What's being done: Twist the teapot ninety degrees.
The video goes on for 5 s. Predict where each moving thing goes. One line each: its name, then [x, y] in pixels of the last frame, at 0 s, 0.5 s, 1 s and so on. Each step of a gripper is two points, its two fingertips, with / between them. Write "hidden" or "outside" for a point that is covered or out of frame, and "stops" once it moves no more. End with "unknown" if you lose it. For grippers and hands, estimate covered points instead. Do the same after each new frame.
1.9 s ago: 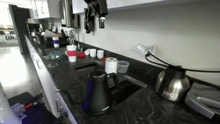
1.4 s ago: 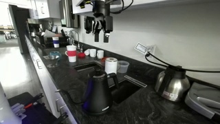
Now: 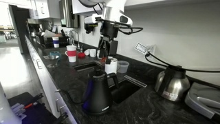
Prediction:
black gooseneck kettle: [96, 93] [96, 93] [96, 93] [96, 93] [96, 93] [96, 93] [96, 93] [96, 93] [95, 92] [94, 91] [93, 86]
black two-finger gripper: [101, 58]/[108, 64] [100, 60]/[107, 67] [100, 62]/[107, 70] [104, 69]/[112, 77] [105, 70]/[114, 78] [107, 72]/[116, 80] [109, 75]/[117, 83] [110, 78]/[114, 84] [110, 80]/[112, 83] [108, 78]/[110, 81] [102, 73]/[104, 75]

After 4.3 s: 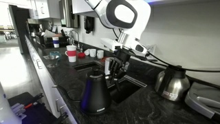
black gooseneck kettle: [95, 92] [93, 89] [92, 82] [92, 80] [92, 78] [91, 77] [89, 75] [88, 72] [90, 69] [92, 67] [89, 68]
black two-finger gripper: [110, 80]/[112, 83] [105, 76]/[107, 78] [100, 70]/[102, 72] [99, 69]/[101, 71] [98, 68]/[99, 70] [96, 67]/[98, 68] [93, 65]/[94, 66] [92, 62]/[93, 63] [94, 59]/[96, 61] [96, 59]/[97, 61] [93, 60]/[94, 62]

